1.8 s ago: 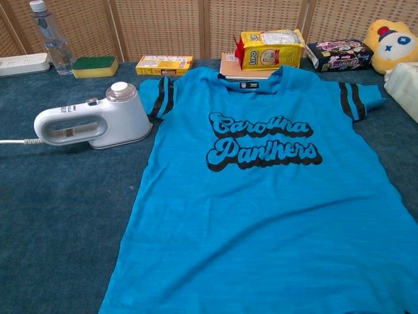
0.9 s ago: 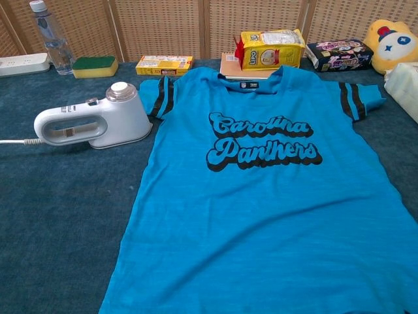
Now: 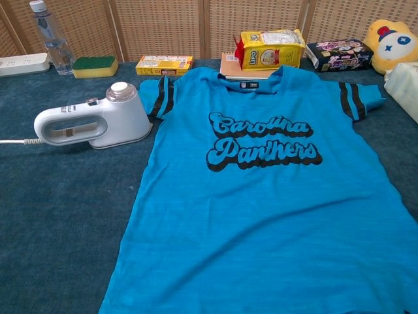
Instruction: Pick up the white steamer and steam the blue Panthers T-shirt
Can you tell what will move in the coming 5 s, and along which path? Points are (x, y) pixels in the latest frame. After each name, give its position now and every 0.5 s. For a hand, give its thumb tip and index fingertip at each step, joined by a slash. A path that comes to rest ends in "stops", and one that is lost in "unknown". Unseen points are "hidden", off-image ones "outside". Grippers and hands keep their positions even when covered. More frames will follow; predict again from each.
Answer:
left robot hand: outside outside outside outside outside outside outside outside (24, 133)/(50, 89) (46, 126)/(68, 86) (78, 119)/(93, 85)
right robot hand: outside (417, 245)/(414, 210) (417, 249)/(405, 213) (417, 259)/(388, 216) (417, 269)/(374, 222) (414, 273)/(368, 241) (399, 255)/(363, 237) (395, 245)/(363, 233) (397, 240)/(367, 229) (403, 232)/(375, 222) (412, 223)/(384, 213)

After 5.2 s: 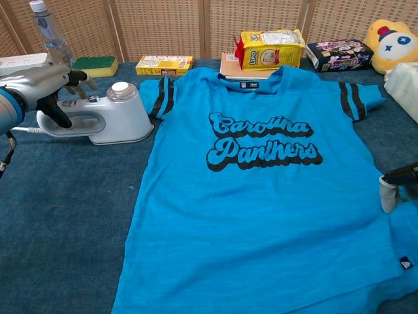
white handheld steamer: (101, 116) (101, 115) (101, 115) (101, 115) (102, 107) (103, 95) (142, 109) (186, 125) (216, 141) (217, 147) (198, 138)
blue Panthers T-shirt: (265, 196) (268, 195) (272, 194) (273, 194) (274, 194) (274, 194) (278, 193) stops
left robot hand: (81, 121)/(96, 89) (84, 119)/(100, 89) (90, 118)/(103, 96) (90, 118)/(100, 98) (91, 110)/(101, 89) (89, 99)/(103, 77) (130, 110)/(142, 90) (173, 124)/(185, 105) (201, 139)/(215, 120) (197, 141)/(210, 122) (181, 134)/(193, 115)
right robot hand: (415, 220)/(388, 211) (417, 214)/(398, 205) (417, 207)/(409, 198) (417, 201)/(410, 192) (417, 200)/(409, 190) (417, 200)/(408, 190) (417, 196)/(417, 186) (417, 197)/(409, 188) (417, 198)/(413, 189) stops

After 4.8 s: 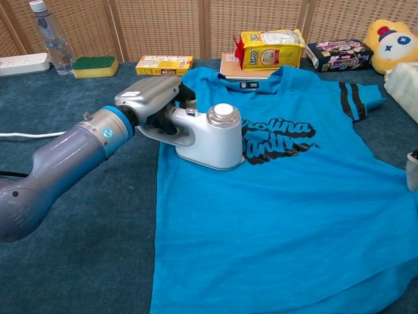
white handheld steamer: (196, 135) (202, 143) (206, 150) (198, 146) (191, 138) (217, 151) (220, 161) (210, 177) (220, 191) (221, 197) (214, 195)
left robot hand: (179, 130)/(190, 111) (185, 140)/(198, 121) (189, 147)/(203, 127) (181, 141)/(194, 121) (175, 136)/(186, 116) (200, 150)/(215, 128) (202, 159)/(218, 136) (190, 170)/(209, 148) (196, 184)/(217, 161) (195, 187)/(217, 165) (187, 181)/(207, 160)

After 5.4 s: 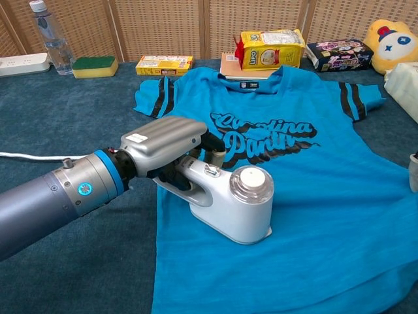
white handheld steamer: (220, 200) (226, 203) (193, 168) (184, 150) (197, 151) (217, 161) (203, 154) (162, 122) (120, 100) (111, 107) (113, 116)
left robot hand: (193, 186)/(213, 165) (198, 189)/(218, 168) (170, 157)/(187, 137) (164, 141)/(177, 121) (181, 145)/(195, 124) (202, 155)/(217, 134) (188, 149)/(203, 128) (149, 119)/(162, 97) (109, 100)/(119, 79) (100, 106)/(109, 86) (103, 117)/(115, 95)
right robot hand: (417, 201)/(415, 192) (417, 201)/(416, 192) (417, 203)/(410, 193) (417, 203)/(412, 194) (417, 203)/(415, 194) (417, 202)/(417, 193) (417, 203)/(416, 193) (417, 204)/(411, 195) (417, 207)/(404, 198) stops

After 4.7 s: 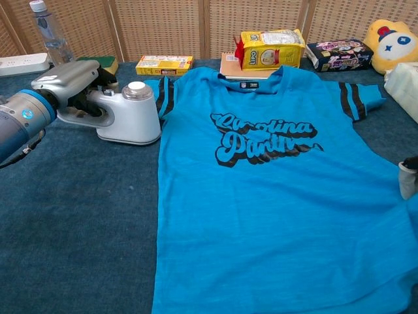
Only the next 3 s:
left robot hand: (104, 112)/(114, 92) (102, 120)/(116, 96) (96, 122)/(119, 92) (78, 123)/(102, 80) (52, 116)/(77, 61) outside outside
right robot hand: (417, 208)/(406, 199) (417, 208)/(406, 199) (417, 208)/(404, 199) (417, 209)/(401, 199) (417, 210)/(399, 199) (417, 197)/(387, 153) outside

